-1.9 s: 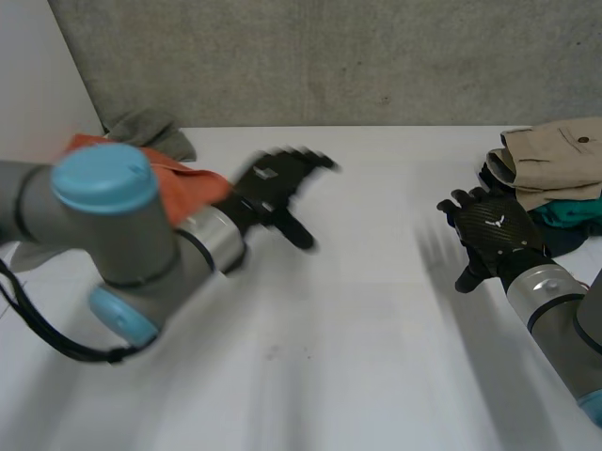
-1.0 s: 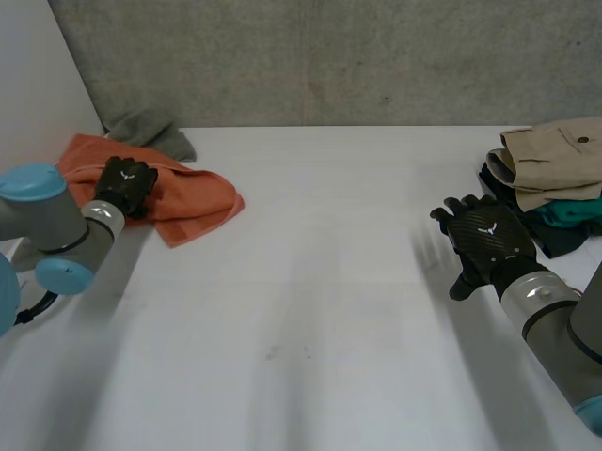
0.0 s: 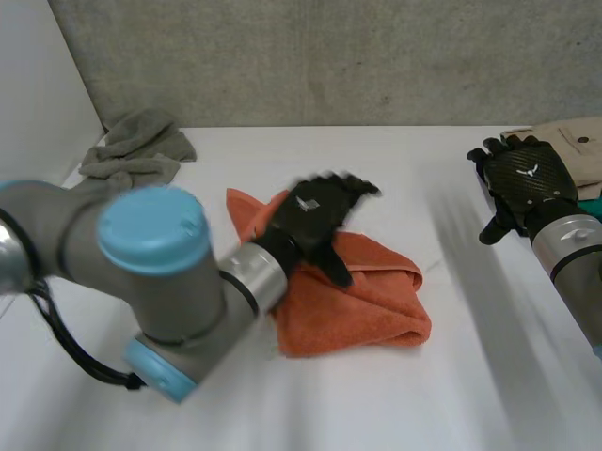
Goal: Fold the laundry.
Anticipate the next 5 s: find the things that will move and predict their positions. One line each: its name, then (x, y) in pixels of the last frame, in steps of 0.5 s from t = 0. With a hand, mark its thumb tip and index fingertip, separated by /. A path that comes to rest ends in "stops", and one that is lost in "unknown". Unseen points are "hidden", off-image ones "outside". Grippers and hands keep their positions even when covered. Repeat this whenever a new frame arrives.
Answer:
orange towel: (327, 278) (328, 279) (329, 280) (327, 274) (323, 260) (318, 245) (322, 239) (316, 244) (312, 243) (312, 232) (305, 193)
left robot hand: (347, 282)/(378, 192) (315, 265)/(344, 193) (283, 247)/(309, 195) (257, 229)/(280, 190) (240, 210)/(258, 176) (223, 192)/(236, 161) (205, 188)/(214, 162) (200, 203)/(208, 176) (198, 197)/(204, 172) (174, 172)/(179, 146) (139, 161)/(142, 134)
right robot hand: (483, 241)/(469, 156) (460, 257)/(443, 178) (436, 273)/(417, 201) (419, 285)/(398, 216) (412, 291)/(388, 219) (404, 297)/(379, 222) (404, 245)/(372, 169) (433, 244)/(398, 182) (444, 285)/(421, 243) (474, 216)/(458, 192) (523, 187)/(493, 162)

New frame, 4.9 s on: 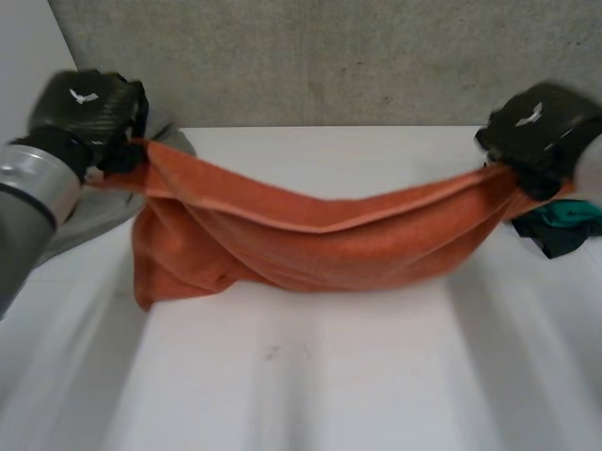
orange towel: (310, 228) (281, 54) (317, 221) (315, 230) (313, 233) (315, 300) (321, 278) (325, 263) (325, 262) (325, 260) (323, 258)
left robot hand: (139, 161)/(142, 134) outside (174, 205)/(175, 184) (159, 208)/(160, 187) (154, 212)/(156, 191) (115, 324)/(126, 301) (137, 268)/(142, 244) (165, 241)/(173, 181) (176, 266)/(195, 193) (161, 240)/(176, 167) (152, 225)/(163, 151)
right robot hand: (523, 187)/(493, 162) outside (450, 260)/(431, 218) (450, 284)/(446, 223) (457, 270)/(459, 243) (548, 335)/(523, 309) (513, 268)/(492, 239) (474, 217)/(457, 179) (468, 259)/(447, 193) (487, 291)/(466, 215) (505, 295)/(487, 234)

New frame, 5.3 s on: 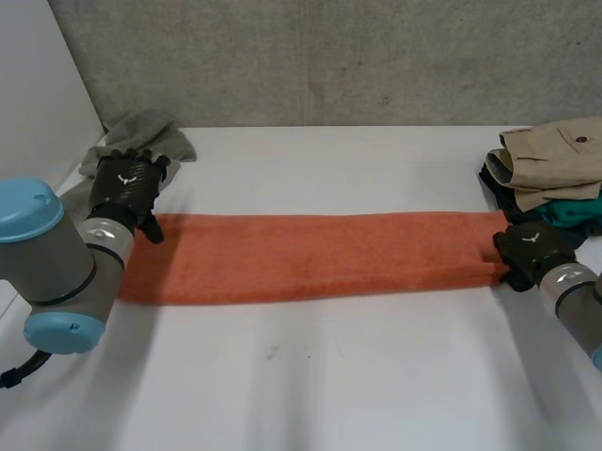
orange towel: (320, 256) (355, 262) (266, 266) (266, 266) (267, 265) (275, 266) (291, 273) (293, 274) (291, 274) (287, 277) (277, 284)
left robot hand: (158, 240)/(167, 161) (137, 234)/(140, 145) (95, 224)/(87, 131) (188, 257)/(200, 170) (216, 277)/(233, 199) (195, 264)/(203, 187) (253, 294)/(272, 217) (238, 288)/(254, 207) (204, 272)/(214, 186) (183, 253)/(186, 161) (211, 261)/(213, 172)
right robot hand: (509, 280)/(497, 243) (549, 251)/(536, 207) (163, 277)/(150, 257) (284, 269)/(256, 216) (356, 319)/(330, 262) (372, 320)/(344, 269) (395, 328)/(368, 277) (352, 316)/(330, 274) (292, 300)/(275, 268) (258, 281)/(245, 239) (307, 277)/(291, 189)

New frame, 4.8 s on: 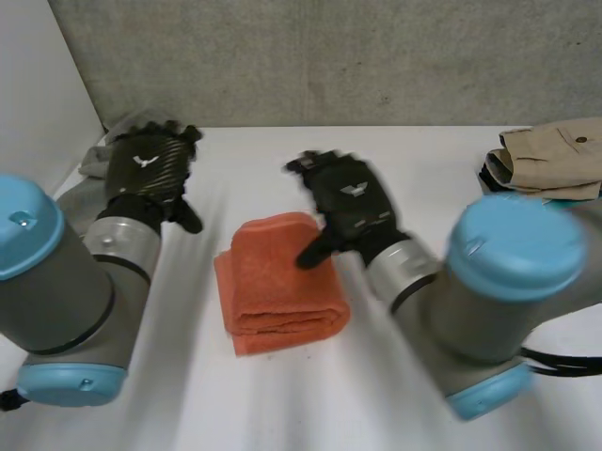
orange towel: (280, 284) (273, 284) (271, 285) (269, 286) (261, 272) (266, 253) (282, 236) (288, 229) (286, 228) (299, 230) (317, 252)
left robot hand: (198, 229)/(198, 133) (232, 308)/(236, 230) (262, 245)/(291, 156) (280, 240)/(325, 147) (281, 248)/(332, 156) (271, 234)/(321, 141) (258, 216)/(303, 122) (254, 212)/(296, 117) (255, 213)/(296, 119) stops
right robot hand: (300, 263)/(287, 167) (318, 298)/(297, 223) (315, 315)/(285, 231) (304, 339)/(267, 258) (286, 322)/(250, 255) (301, 289)/(265, 230) (339, 262)/(299, 207) (351, 251)/(308, 200) (340, 250)/(302, 205) (341, 241)/(312, 200) (355, 272)/(326, 222)

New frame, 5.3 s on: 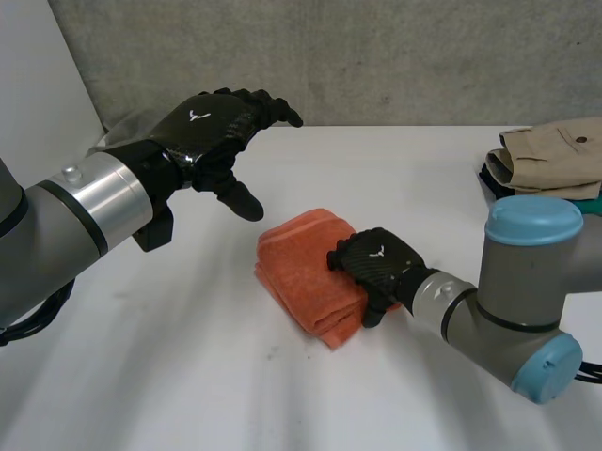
orange towel: (323, 277) (320, 266) (353, 195) (502, 47) (543, 102) (575, 146) stops
left robot hand: (259, 217)/(300, 124) (259, 218)/(300, 126) (258, 216)/(299, 123) (258, 215)/(298, 122) (259, 219)/(300, 127) (258, 218)/(299, 125) (252, 194)/(290, 94) (211, 189)/(241, 102) (148, 197)/(167, 136) (100, 204)/(112, 164) (115, 207)/(133, 169)
right robot hand: (368, 324)/(331, 263) (364, 303)/(328, 248) (389, 212)/(366, 170) (528, 58)/(515, 17) outside outside outside outside outside (394, 337)/(356, 256) (393, 342)/(356, 262)

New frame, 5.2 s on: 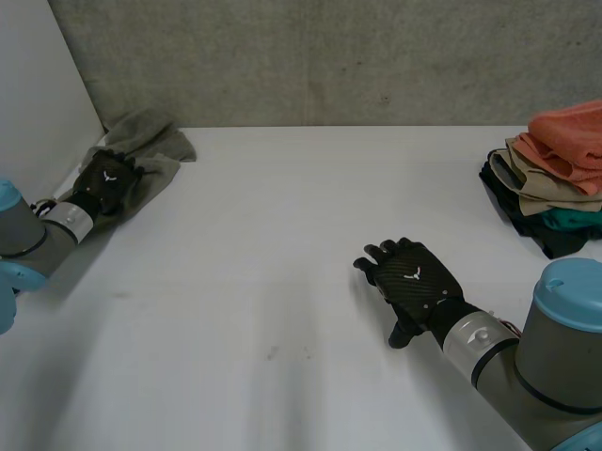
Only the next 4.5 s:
grey towel: (108, 188) (109, 186) (178, 209) (305, 245) (322, 249) (322, 249) (320, 249) (322, 250) (309, 252) (306, 99)
left robot hand: (120, 209)/(142, 171) (116, 202)/(133, 174) (212, 210)/(233, 177) (376, 227)/(413, 141) (293, 232)/(326, 160) (177, 235)/(202, 191) (210, 241)/(230, 201) (200, 210)/(217, 181) (170, 197)/(187, 167) (131, 3)/(142, 0)
right robot hand: (393, 344)/(356, 264) (393, 344)/(356, 265) (420, 314)/(390, 233) (484, 264)/(471, 182) (445, 285)/(428, 220) (390, 316)/(367, 270) (394, 286)/(368, 232) (406, 274)/(384, 193) (398, 270)/(388, 241) (477, 53)/(468, 19)

